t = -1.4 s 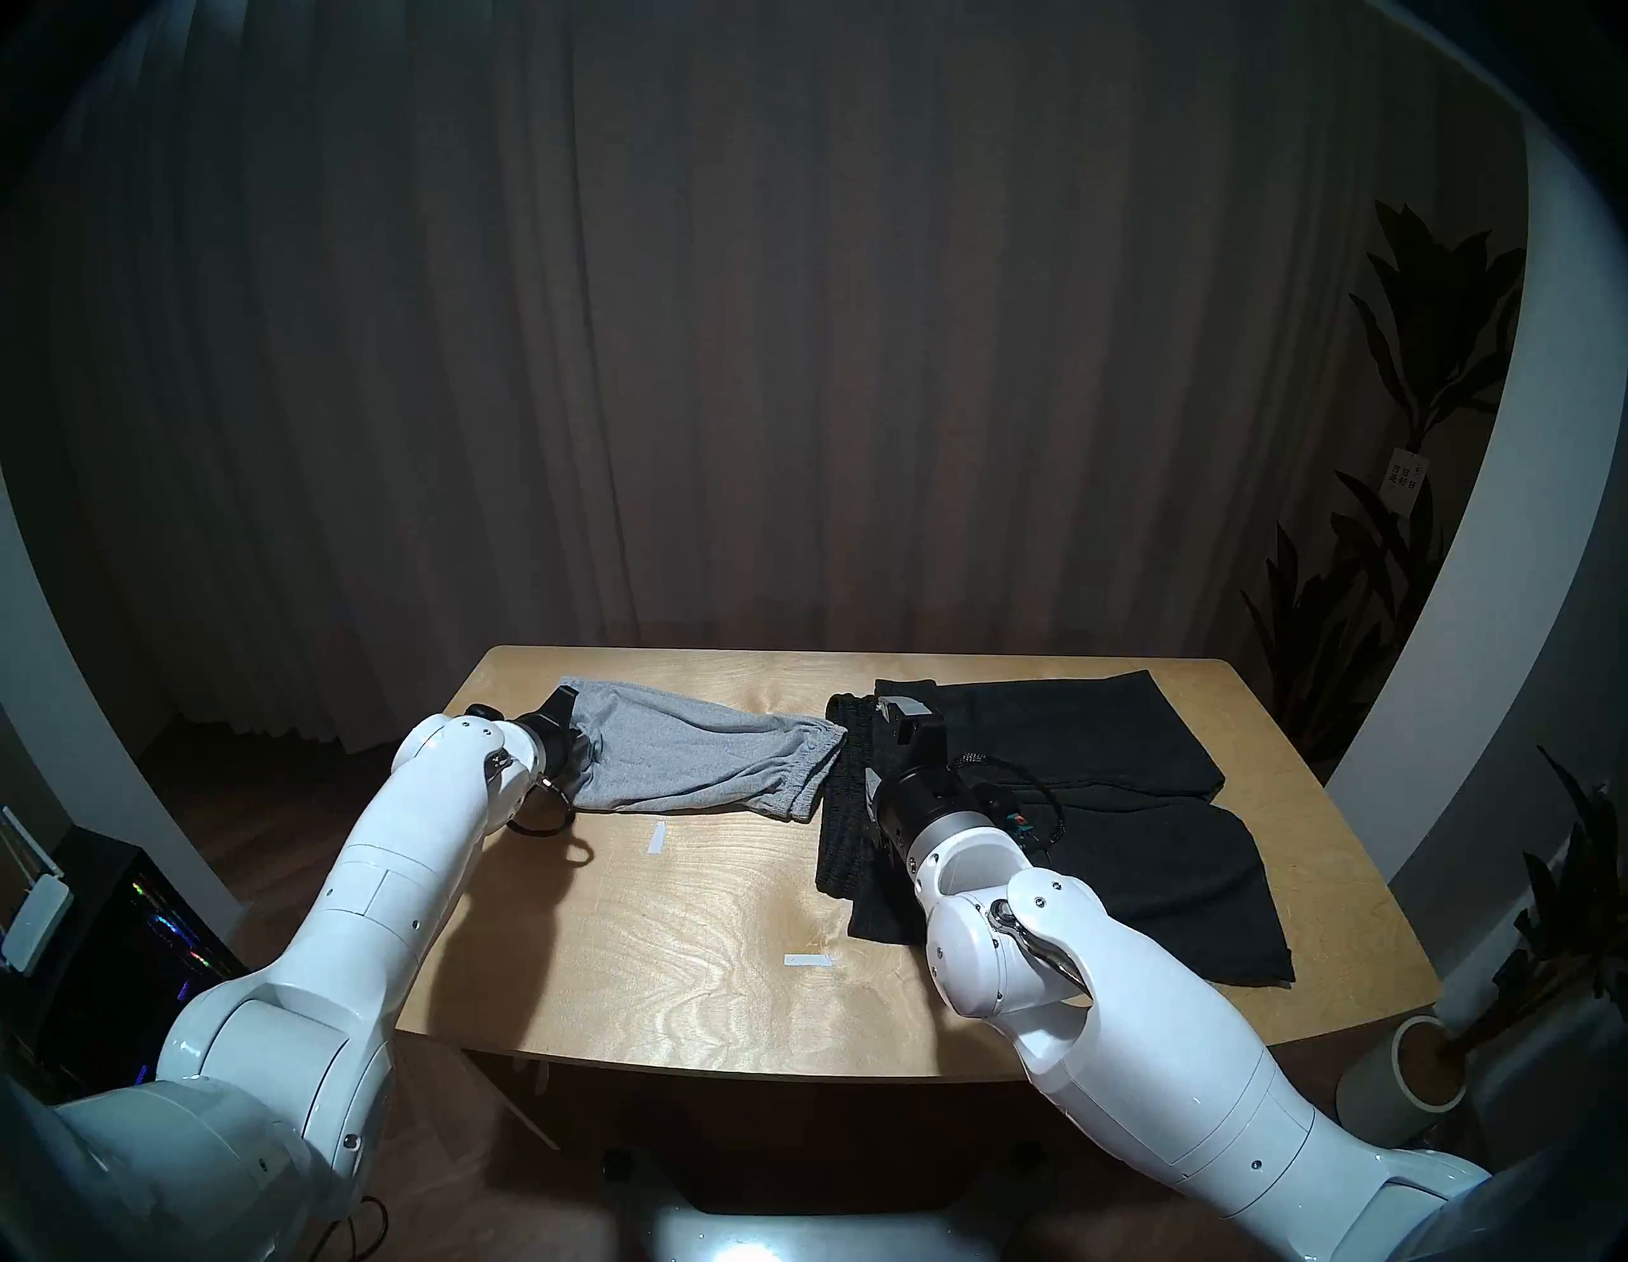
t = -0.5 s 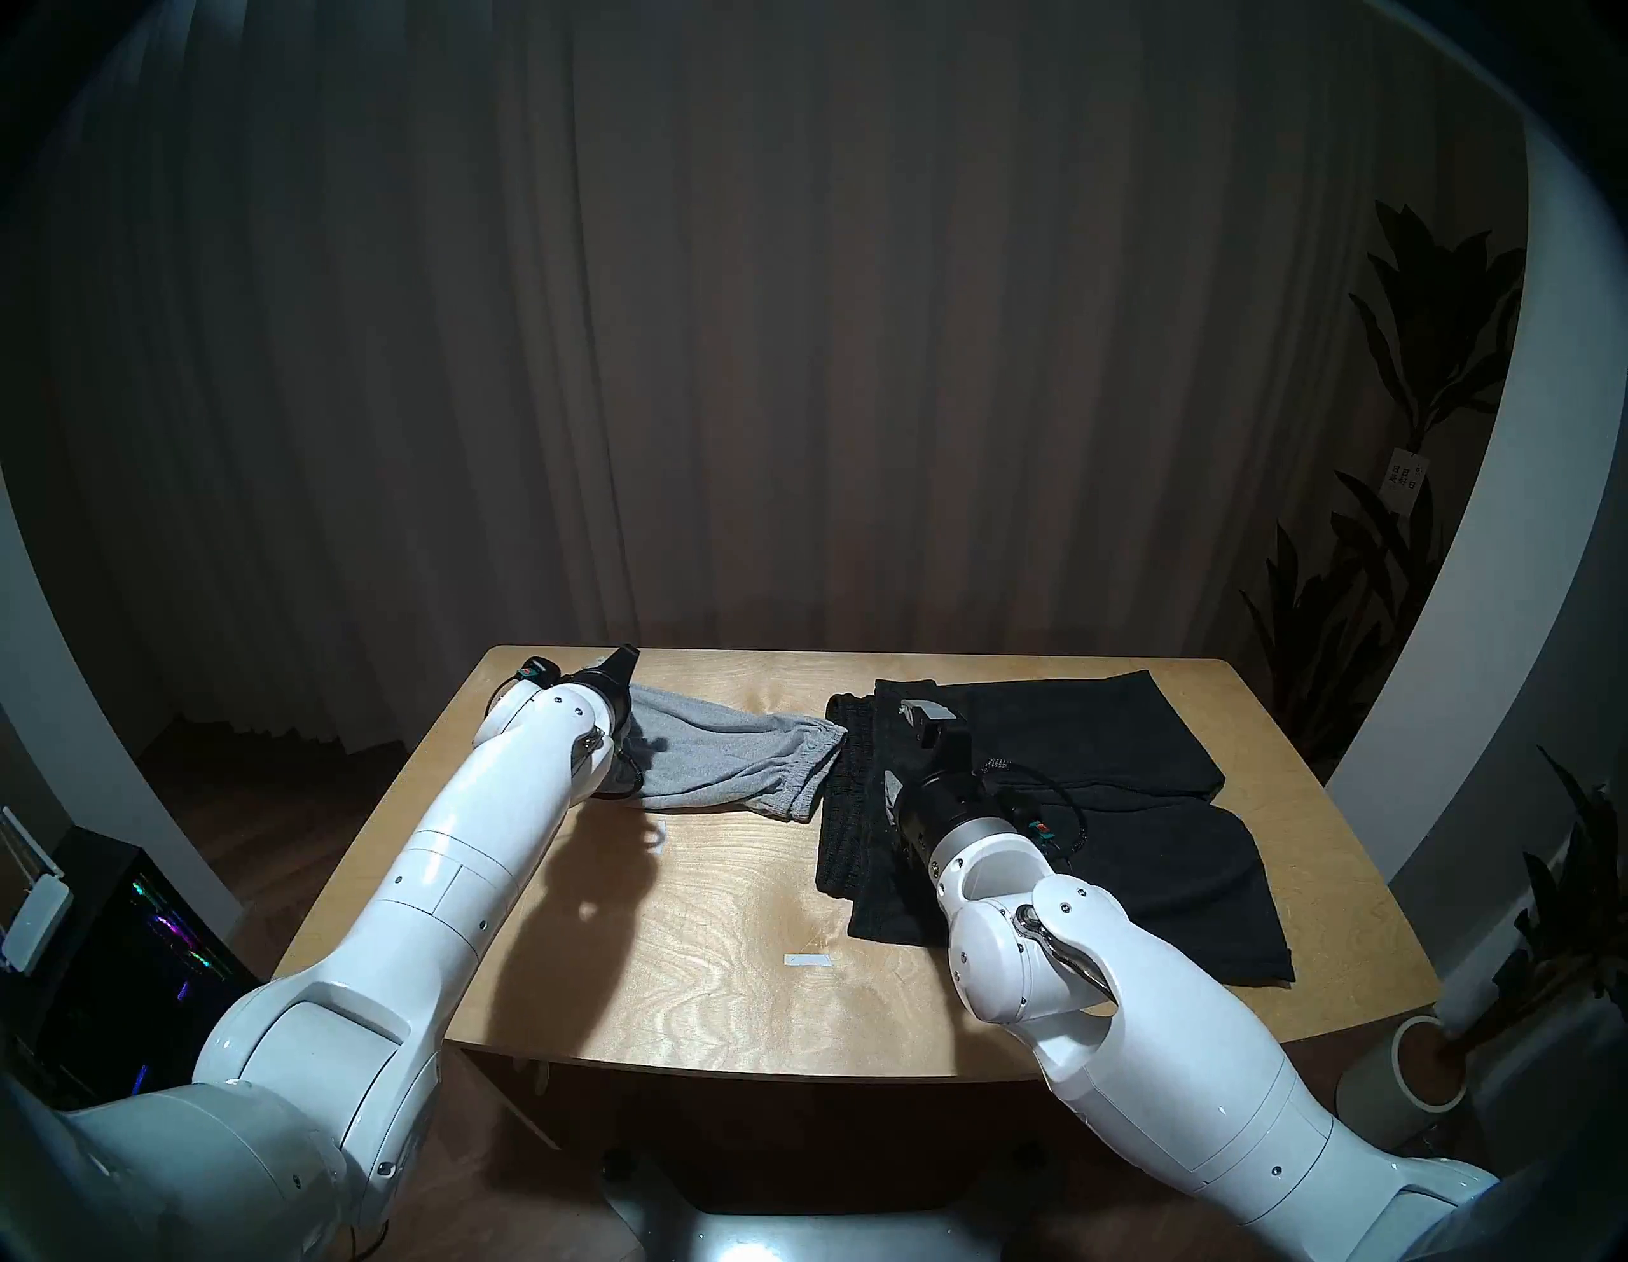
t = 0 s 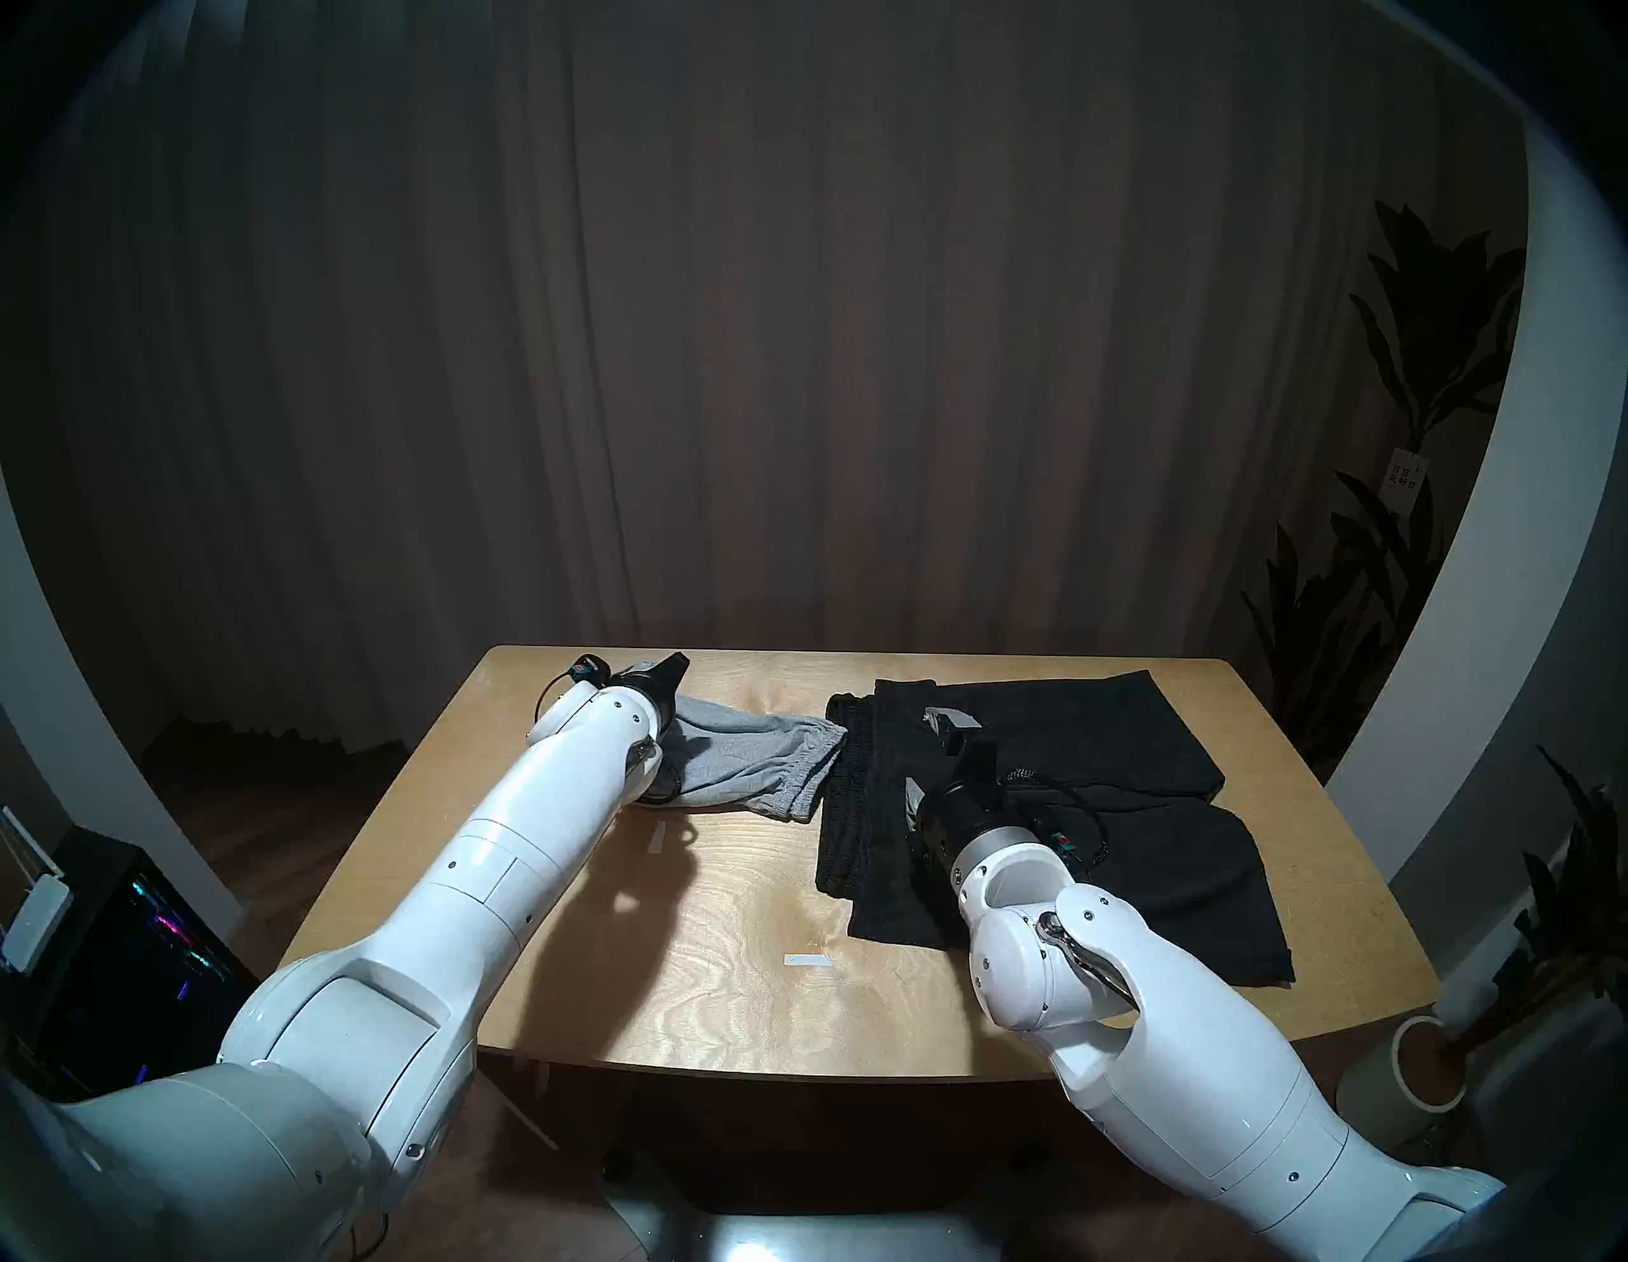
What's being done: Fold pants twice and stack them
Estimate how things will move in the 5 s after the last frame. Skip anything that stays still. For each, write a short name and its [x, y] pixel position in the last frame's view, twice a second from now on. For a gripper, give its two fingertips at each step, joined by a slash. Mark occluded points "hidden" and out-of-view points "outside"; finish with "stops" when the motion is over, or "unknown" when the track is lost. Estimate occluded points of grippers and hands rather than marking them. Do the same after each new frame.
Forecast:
grey shorts: [728, 751] [740, 752] [753, 753] stops
robot's left gripper: [662, 687]/[664, 686] [721, 674]/[723, 673] [769, 696]/[770, 695] [773, 715]/[775, 715] [765, 732]/[775, 729] [790, 733]/[798, 730] [790, 747]/[831, 733] [796, 744]/[853, 726] [825, 757]/[876, 736] [789, 746]/[827, 706] [717, 744]/[740, 689]
robot's right gripper: [908, 776]/[927, 710] [931, 777]/[953, 713] [938, 777]/[962, 713] [935, 773]/[959, 708] [928, 772]/[952, 707] [930, 772]/[954, 707] [938, 776]/[962, 712] [943, 778]/[967, 713] [959, 774]/[983, 710] stops

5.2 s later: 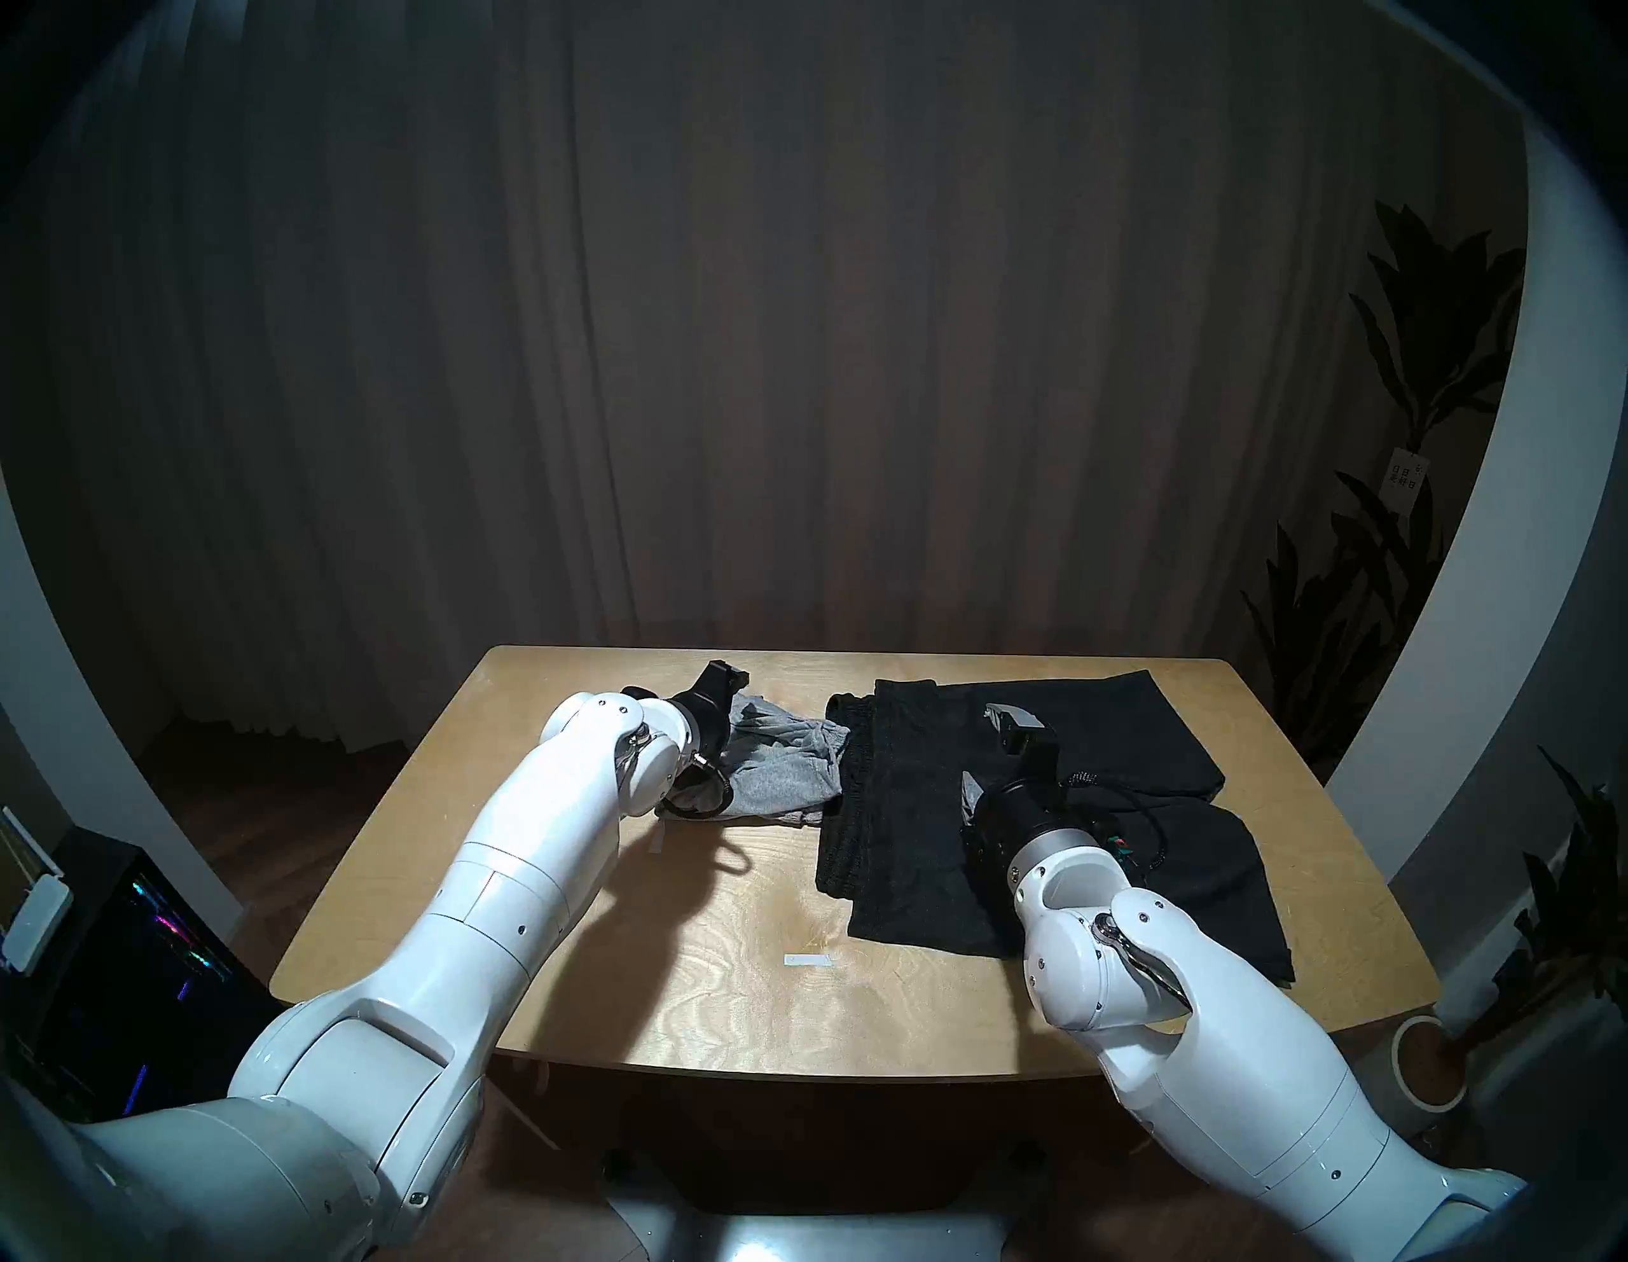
robot's left gripper: [725, 741]/[748, 685] [741, 734]/[766, 678] [758, 736]/[785, 682] [771, 714]/[798, 660] [781, 728]/[808, 676] [811, 704]/[839, 652] [839, 702]/[869, 650] [854, 697]/[884, 644] [831, 701]/[862, 648] stops

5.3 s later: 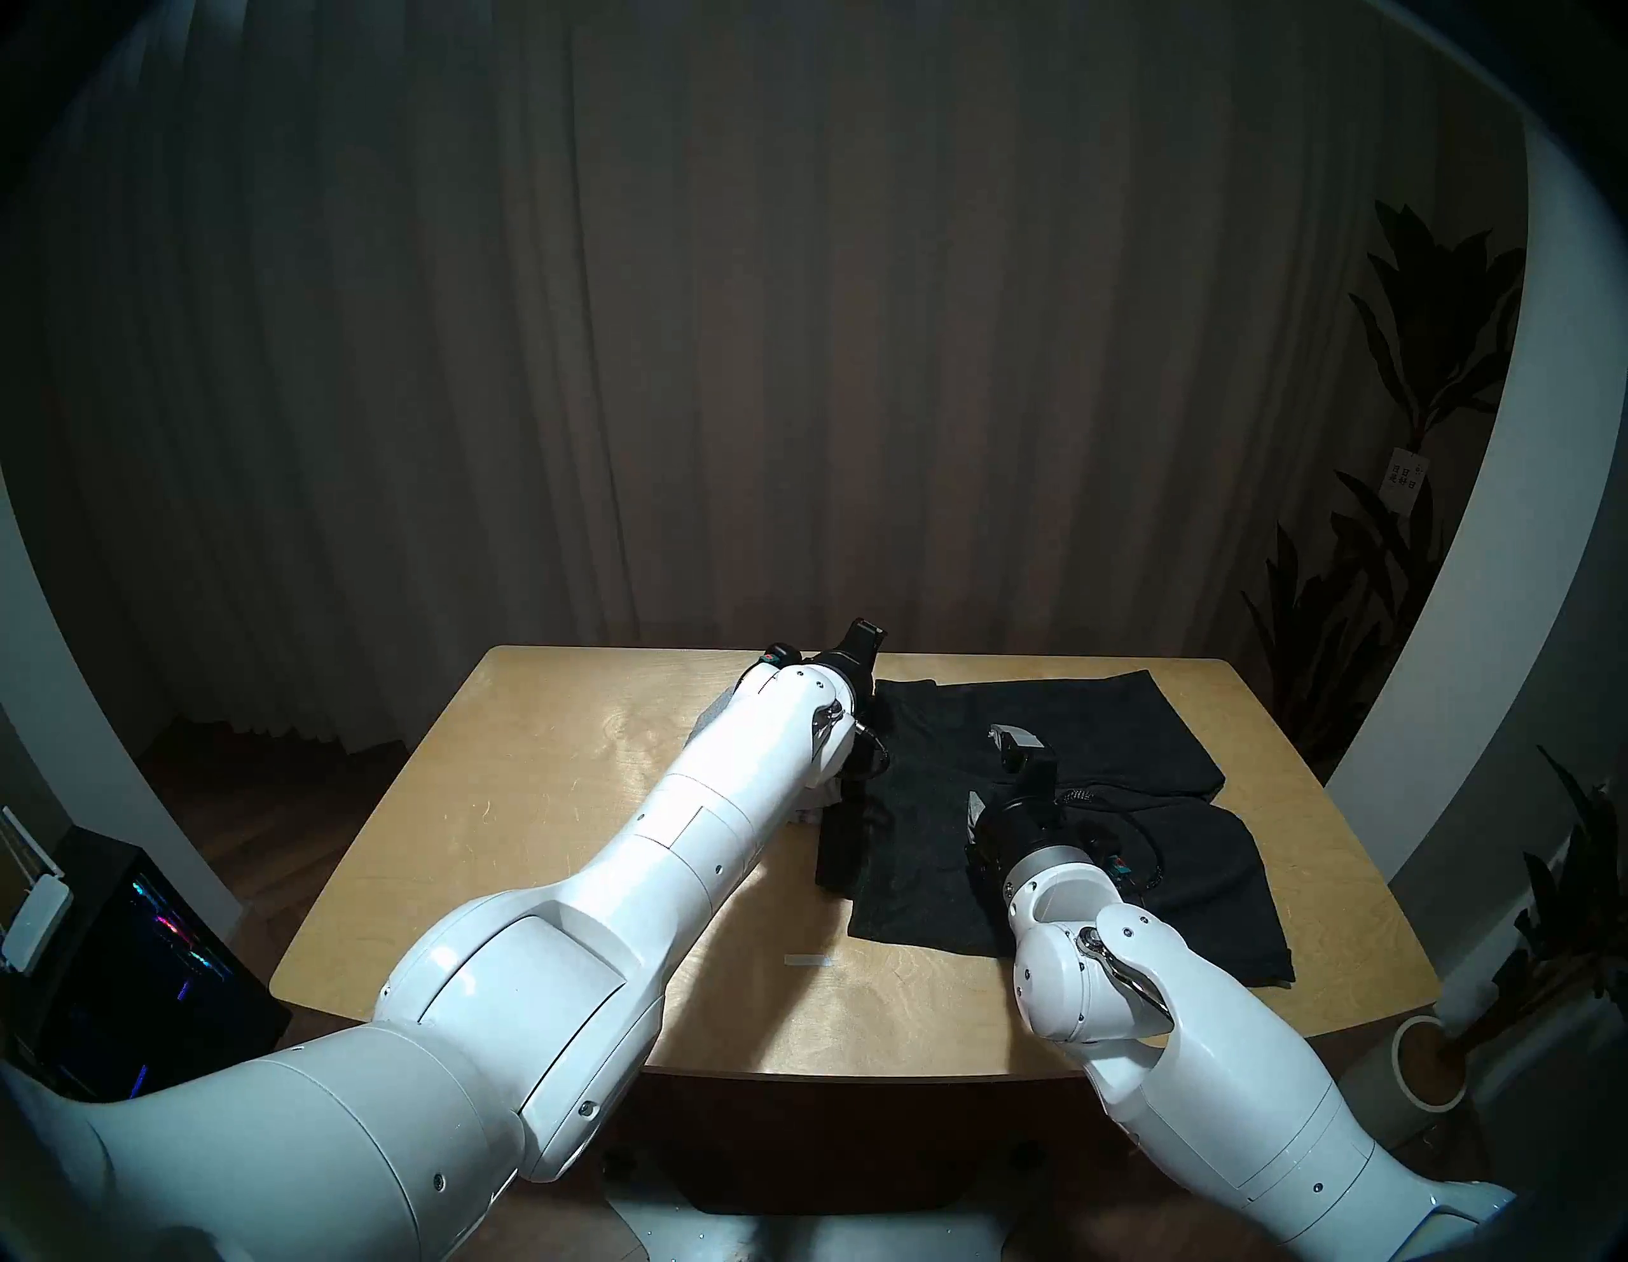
robot's left gripper: [849, 692]/[878, 640] [854, 680]/[881, 627] [804, 643]/[817, 583] [773, 649]/[782, 588] [758, 664]/[764, 601] [738, 678]/[743, 616] [744, 683]/[750, 618] [738, 728]/[748, 660] [778, 755]/[790, 684] [749, 730]/[770, 667] [768, 808]/[773, 737]
robot's right gripper: [971, 789]/[992, 727] [974, 788]/[996, 726] [999, 773]/[1024, 710] [1026, 747]/[1057, 681] [1071, 746]/[1103, 678] [1087, 753]/[1117, 682] [1110, 771]/[1142, 696] [1142, 787]/[1175, 716] [1175, 803]/[1216, 731] [1184, 822]/[1225, 749] [1218, 825]/[1263, 754]

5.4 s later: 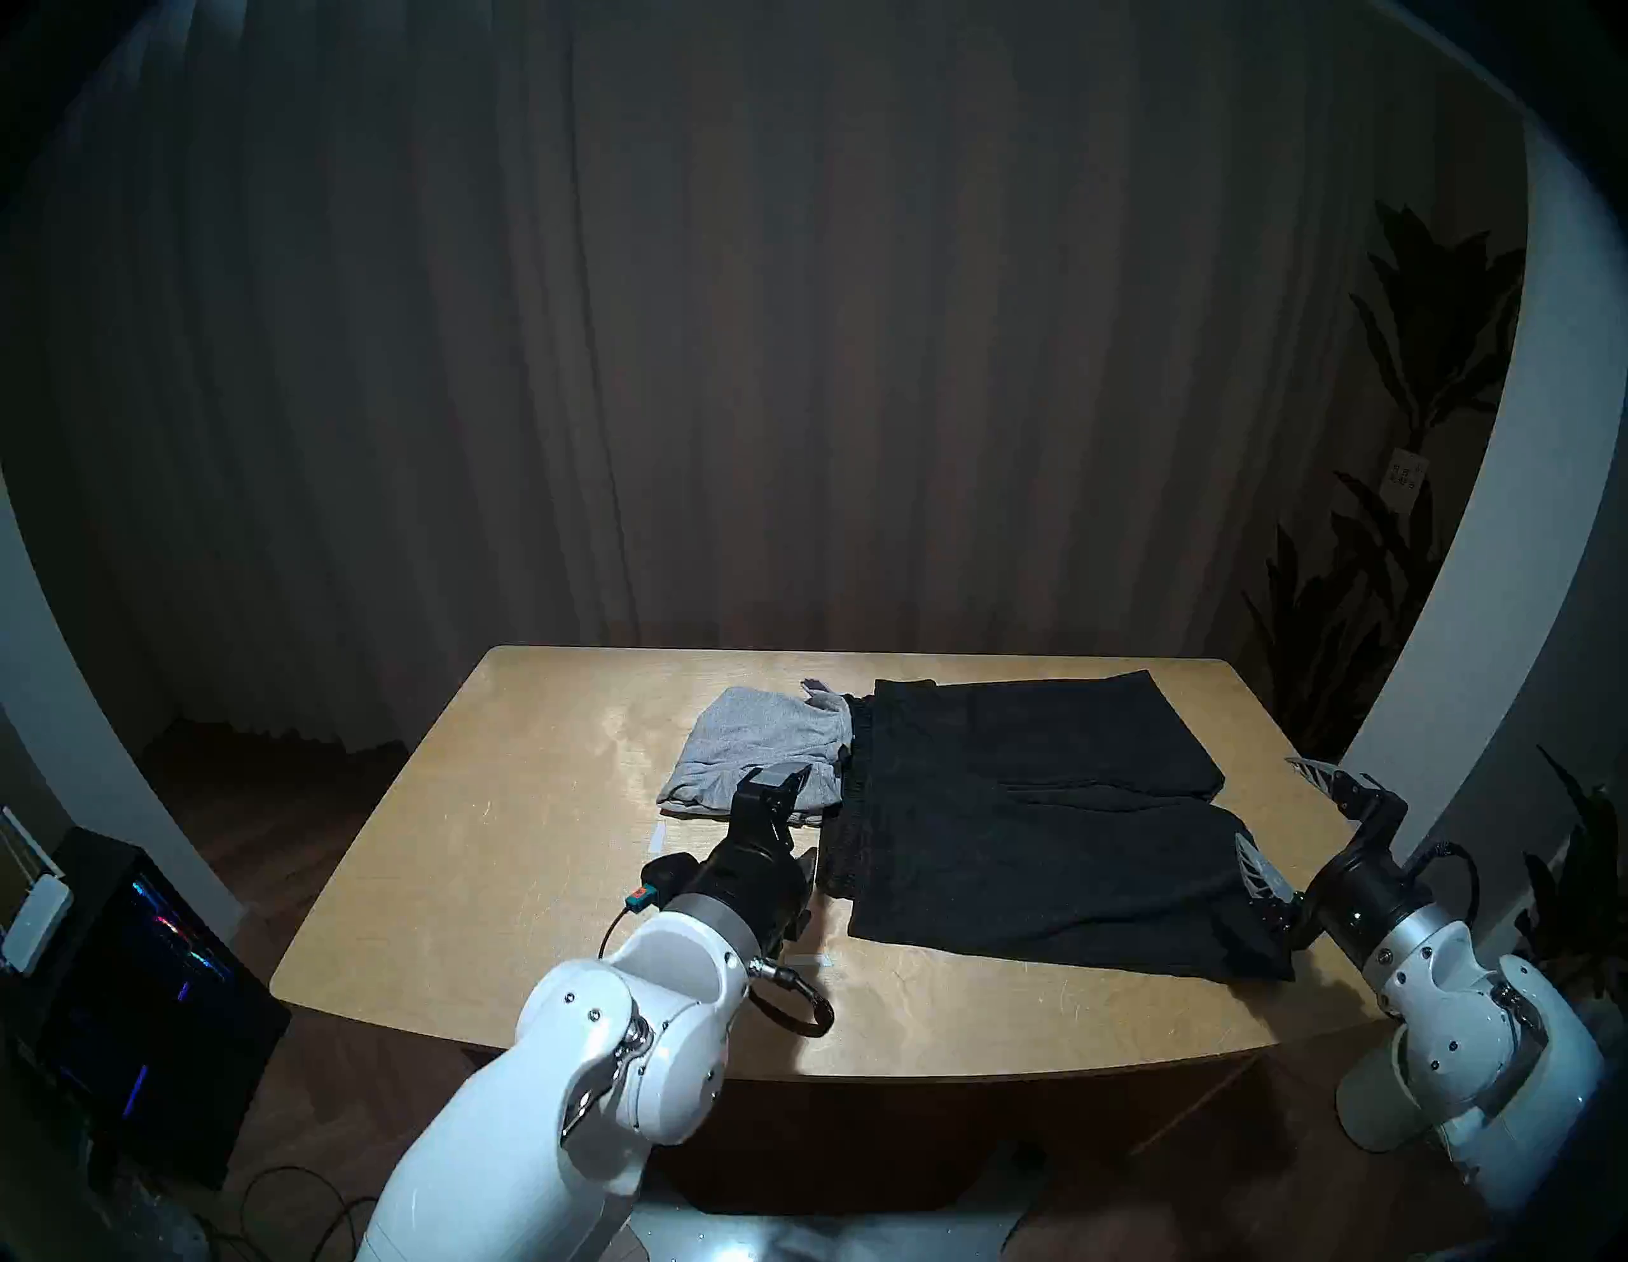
robot's left gripper: [816, 845]/[812, 770] [800, 891]/[791, 815] [816, 929]/[815, 856] [836, 931]/[843, 859] [844, 942]/[856, 869] [848, 947]/[864, 874] [842, 943]/[853, 869] [850, 935]/[862, 865] [862, 931]/[881, 865] [874, 922]/[897, 859] [875, 913]/[895, 852]
robot's right gripper: [1235, 831]/[1282, 760] [1266, 854]/[1314, 784] [1271, 879]/[1317, 810] [1261, 914]/[1301, 844] [1284, 939]/[1325, 866] [1288, 979]/[1324, 905] [1275, 995]/[1305, 921] [1267, 993]/[1293, 919] [1259, 980]/[1283, 908] [1249, 964]/[1272, 896] [1240, 954]/[1264, 887]

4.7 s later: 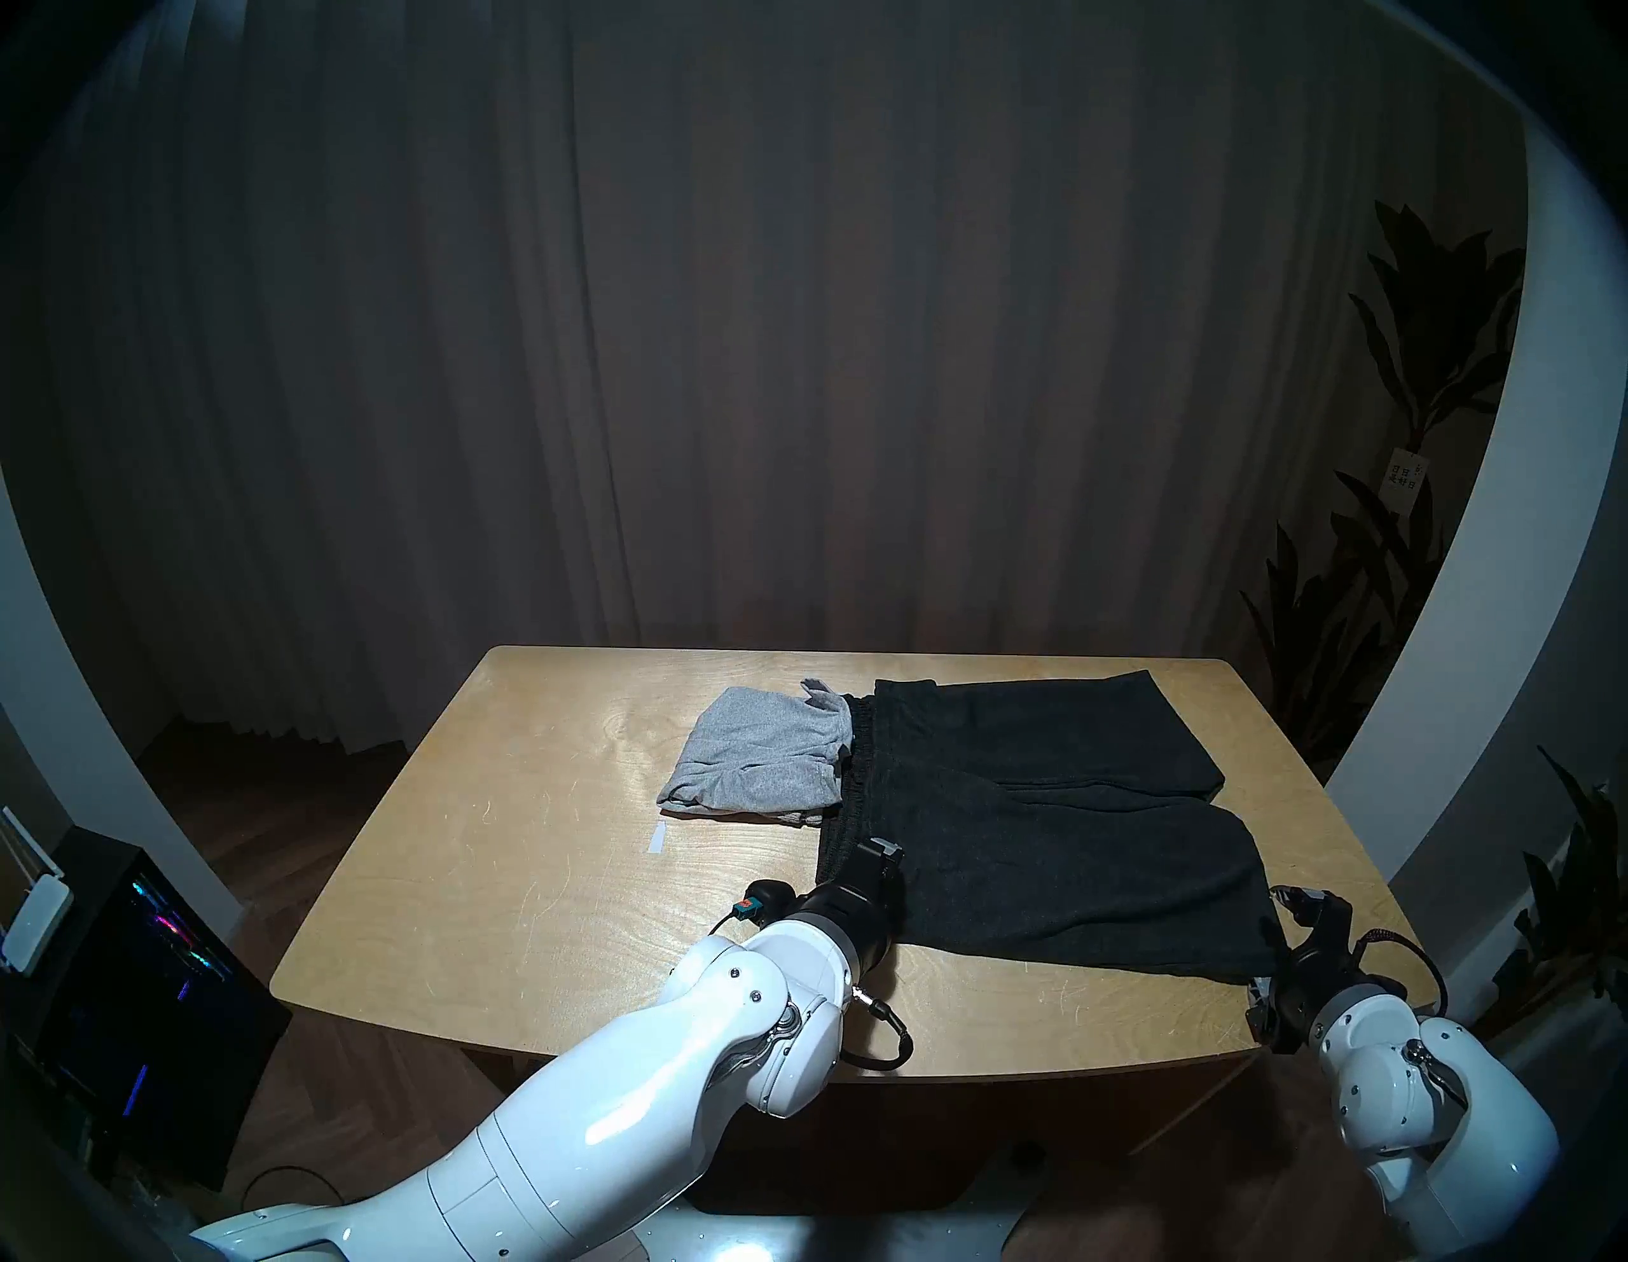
black shorts: [1048, 819] [1048, 819] [1048, 819] [1046, 816] [1044, 813] [1040, 798] [1039, 786] [1040, 776] [1041, 766] stops
robot's left gripper: [876, 916]/[898, 855] [876, 907]/[894, 848] [875, 898]/[893, 841] [875, 888]/[883, 861] [873, 885]/[873, 883] [862, 874]/[862, 871] [885, 847]/[886, 845] [921, 805]/[922, 803] [903, 787]/[904, 785] [911, 755]/[912, 753] [915, 735]/[915, 733]
robot's right gripper: [1245, 958]/[1268, 891] [1236, 946]/[1260, 883] [1227, 935]/[1250, 873] [1231, 921]/[1238, 902] [1243, 911]/[1244, 908] [1245, 856]/[1246, 854] [1249, 821]/[1250, 818] [1243, 812]/[1244, 809] [1239, 778]/[1240, 775] [1228, 740]/[1229, 738] [1227, 718]/[1229, 716]

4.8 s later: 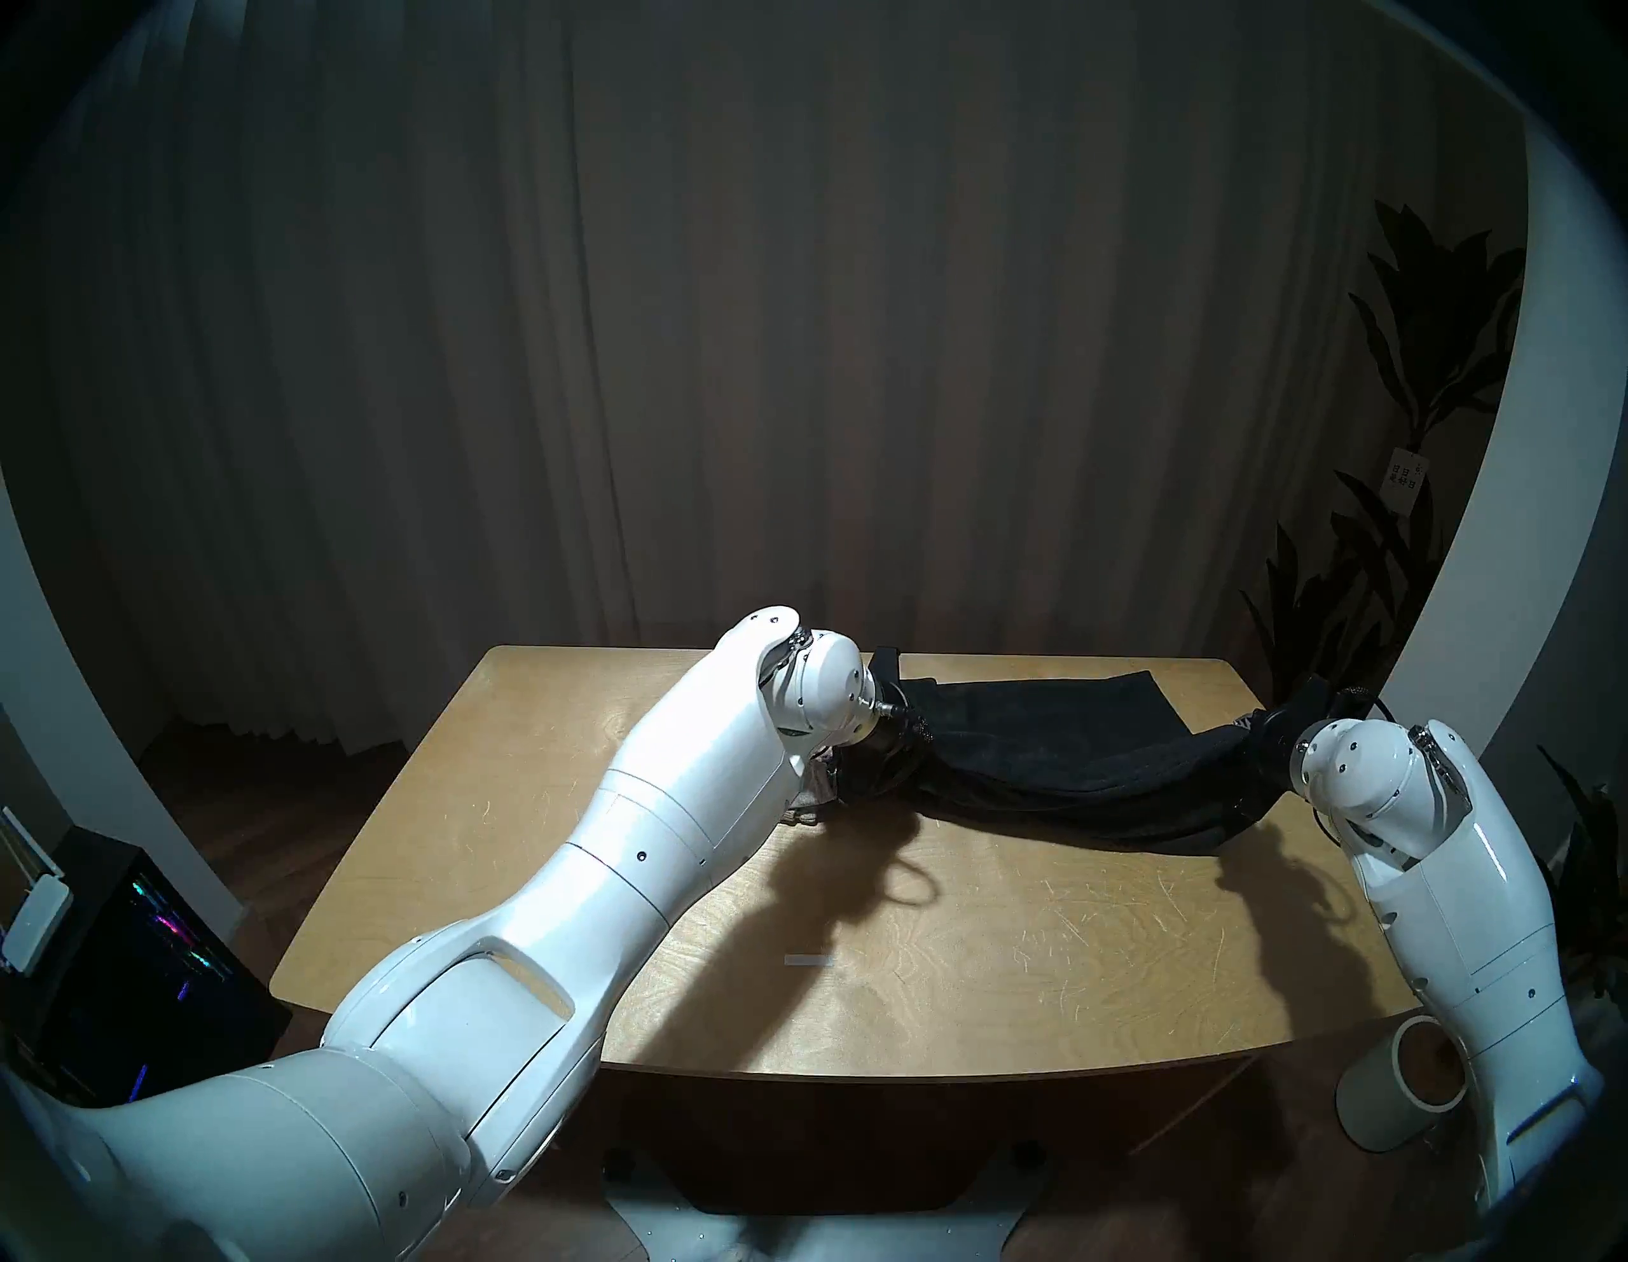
black shorts: [1051, 761] [1051, 756] [1048, 748] [1045, 742] [1043, 735] stops
robot's left gripper: [915, 739]/[916, 737] [915, 726]/[916, 724] [912, 698]/[912, 696] [907, 690]/[908, 688] [903, 682]/[903, 681] [893, 674]/[893, 672] [889, 690]/[897, 666] [889, 694]/[907, 650] [903, 685]/[922, 642] [905, 687]/[930, 636] [915, 684]/[941, 636]
robot's right gripper: [1230, 726]/[1232, 724] [1224, 702]/[1226, 700] [1221, 683]/[1223, 681] [1213, 660]/[1214, 658] [1198, 648]/[1200, 646] [1181, 644]/[1183, 641] [1161, 654]/[1163, 652] [1155, 660]/[1161, 649] [1145, 662]/[1177, 610] [1140, 652]/[1172, 601] [1127, 638]/[1160, 587]

